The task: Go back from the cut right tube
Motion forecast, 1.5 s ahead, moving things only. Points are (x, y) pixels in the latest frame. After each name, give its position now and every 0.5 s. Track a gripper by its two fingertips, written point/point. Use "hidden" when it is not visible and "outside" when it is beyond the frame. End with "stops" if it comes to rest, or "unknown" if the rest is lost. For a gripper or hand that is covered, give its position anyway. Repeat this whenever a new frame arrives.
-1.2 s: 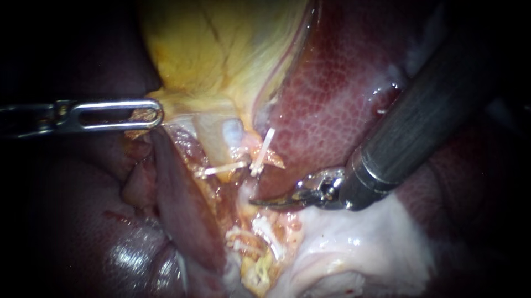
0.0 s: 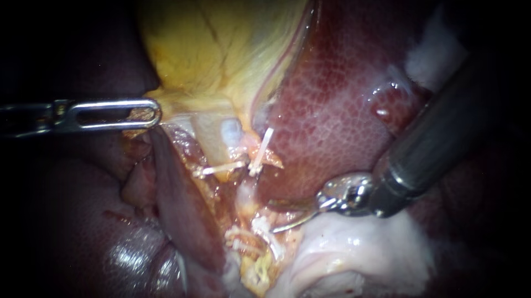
yellow gallbladder: (223, 63) (223, 63) (236, 65) (250, 68)
left gripper: (160, 111)/(158, 117) (160, 111)/(158, 117) (201, 129)/(198, 135) (231, 140)/(229, 146)
right gripper: (267, 204)/(273, 231) (316, 149)/(319, 189) stops

